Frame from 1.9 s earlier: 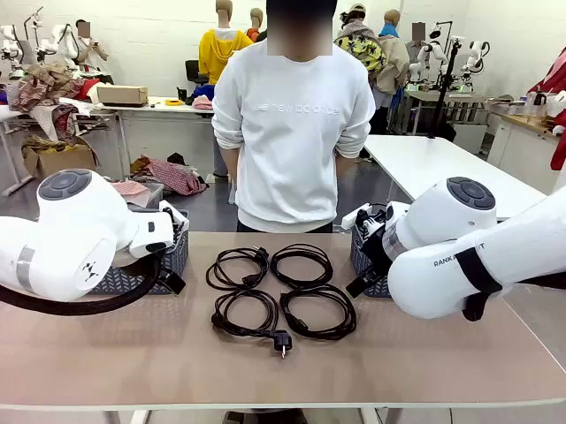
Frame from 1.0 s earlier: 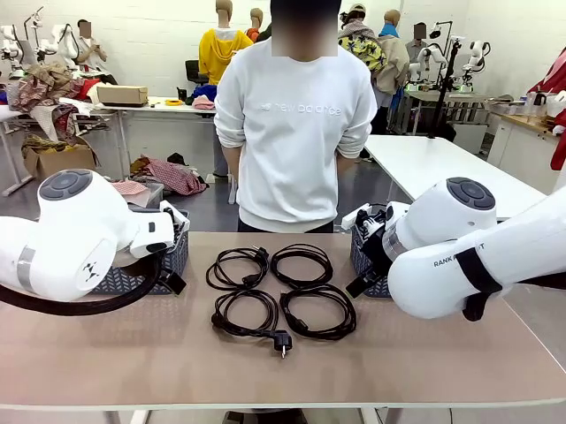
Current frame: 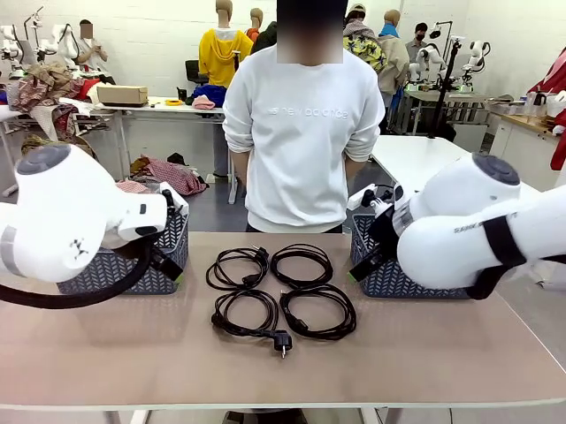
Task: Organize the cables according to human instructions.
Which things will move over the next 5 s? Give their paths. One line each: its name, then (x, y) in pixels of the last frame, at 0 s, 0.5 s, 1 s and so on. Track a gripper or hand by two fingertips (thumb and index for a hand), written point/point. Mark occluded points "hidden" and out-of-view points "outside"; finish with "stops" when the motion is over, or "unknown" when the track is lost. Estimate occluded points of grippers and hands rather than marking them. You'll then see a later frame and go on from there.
hand on the left: outside outside outside outside outside (244, 238)/(240, 248) (242, 240)/(238, 250) (238, 237)/(232, 248) (180, 201)/(171, 214) (166, 201)/(156, 216) (163, 209)/(151, 227)
robot's left gripper: (179, 281)/(153, 260) (160, 265)/(142, 244) (140, 259)/(125, 240) (132, 248)/(117, 230) stops
robot's right gripper: (373, 261)/(348, 279) (377, 248)/(359, 267) (393, 228)/(379, 247) (401, 222)/(388, 239) stops

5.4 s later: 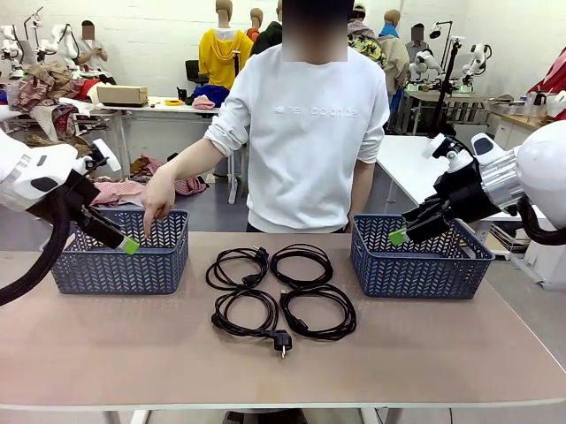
hand on the left: (160, 216)/(148, 237) (163, 216)/(150, 237) (166, 217)/(156, 238) (167, 216)/(156, 236) (168, 215)/(157, 234) (169, 214)/(158, 233) (173, 214)/(161, 233) stops
robot's left gripper: (134, 250)/(119, 231) (174, 263)/(166, 239) (216, 285)/(216, 259) (236, 309)/(239, 280) (238, 314)/(241, 284) (239, 314)/(242, 284) (241, 332)/(246, 302) (242, 347)/(249, 318) (244, 352)/(251, 323) (246, 351)/(250, 331) (247, 346)/(249, 337)

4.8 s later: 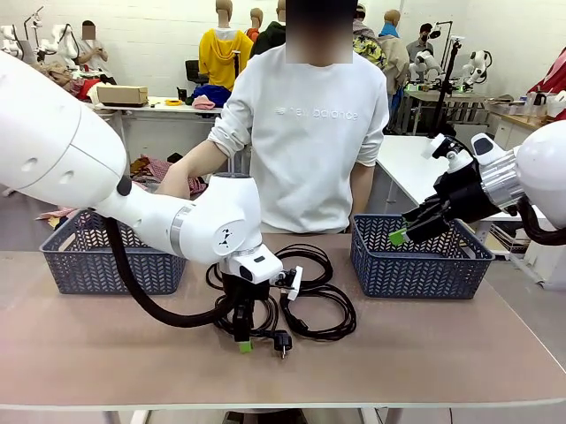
coiled black power cable: (249, 317) (248, 320) (247, 316) (233, 282) (177, 233) (139, 221) (131, 222) (131, 223) (121, 222) (116, 221) (117, 221)
hand on the left: (177, 215)/(164, 234) (178, 214)/(165, 234) (181, 210)/(169, 228) (212, 208)/(201, 223) (245, 233)/(240, 244) (247, 238)/(242, 248) stops
robot's left gripper: (247, 348)/(250, 334) (247, 340)/(247, 340) (246, 341)/(247, 336) (236, 296)/(237, 291) (181, 245)/(181, 240) (137, 230)/(137, 225) (136, 233)/(135, 229) (136, 233)/(136, 229) (125, 231)/(124, 227) (118, 230)/(117, 226) (124, 229)/(123, 225)

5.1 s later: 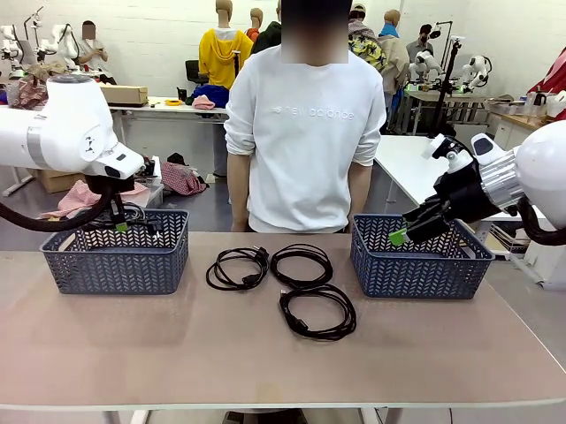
coiled black power cable: (117, 221) (117, 263) stops
hand on the left: (245, 238)/(240, 248) (244, 238)/(238, 248) (242, 238)/(236, 248) (238, 237)/(231, 248) (233, 237)/(226, 247) (231, 237)/(224, 247) (229, 237)/(223, 247) (229, 237)/(223, 247) (230, 237)/(224, 247) (214, 222)/(207, 234) (176, 185)/(165, 201)
hand on the right: (345, 241)/(349, 252) (344, 241)/(348, 252) (342, 240)/(346, 251) (338, 239)/(342, 250) (333, 238)/(338, 248) (331, 237)/(335, 248) (330, 237)/(334, 247) (331, 237)/(335, 248) (331, 237)/(336, 248) (333, 237)/(338, 248) (338, 237)/(342, 247)
robot's left gripper: (123, 230)/(123, 225) (122, 235)/(119, 218) (122, 237)/(118, 215) (122, 237)/(118, 217) (123, 238)/(119, 217) (143, 231)/(138, 210) (187, 241)/(184, 218) (203, 267)/(203, 242) (204, 286)/(204, 260) stops

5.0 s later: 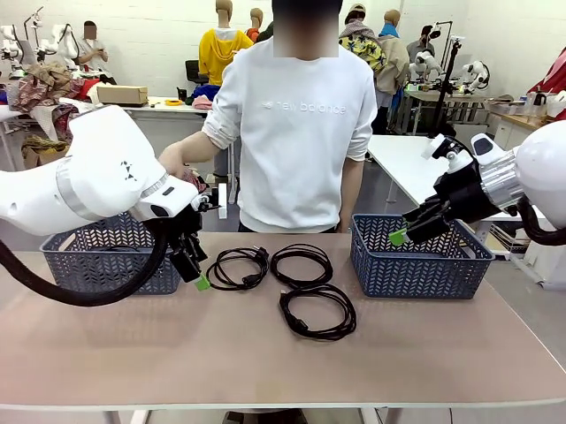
hand on the left: (176, 185)/(165, 201) (165, 197)/(154, 215) (156, 207)/(144, 225) (155, 206)/(142, 225) (154, 205)/(141, 225) (155, 204)/(142, 222) (156, 204)/(143, 221) (157, 203)/(145, 220) stops
robot's left gripper: (205, 287)/(205, 260) (205, 287)/(205, 260) (205, 287)/(205, 260) (210, 285)/(208, 259) (235, 268)/(224, 247) (253, 264)/(239, 245) (257, 264)/(242, 245) (258, 264)/(243, 246) (274, 263)/(252, 247) (279, 269)/(253, 254) (276, 274)/(250, 260)

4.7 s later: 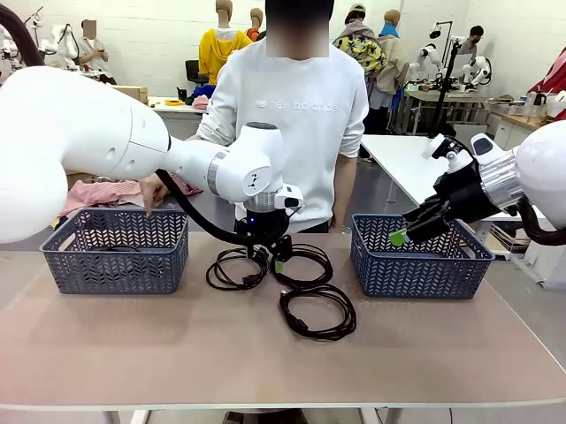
coiled black power cable: (238, 269) (238, 269) (238, 269) (238, 269) (238, 269) (238, 269) (238, 269) (237, 269) (236, 268) (232, 261) (231, 244)
hand on the left: (159, 201)/(149, 218) (159, 202)/(148, 219) (161, 202)/(150, 220) (163, 202)/(153, 220) (164, 202)/(154, 219) (166, 202)/(157, 219) (169, 202)/(161, 219) (170, 202)/(162, 219) (170, 202)/(163, 219) (166, 175)/(155, 189) (195, 196)/(186, 209)
robot's left gripper: (278, 271)/(253, 257) (272, 275)/(247, 260) (271, 277)/(247, 263) (271, 279)/(247, 265) (269, 282)/(245, 267) (269, 283)/(245, 269) (268, 284)/(248, 273) (262, 282)/(255, 278) (262, 281)/(257, 278) (257, 276)/(251, 273) (262, 252)/(257, 249)

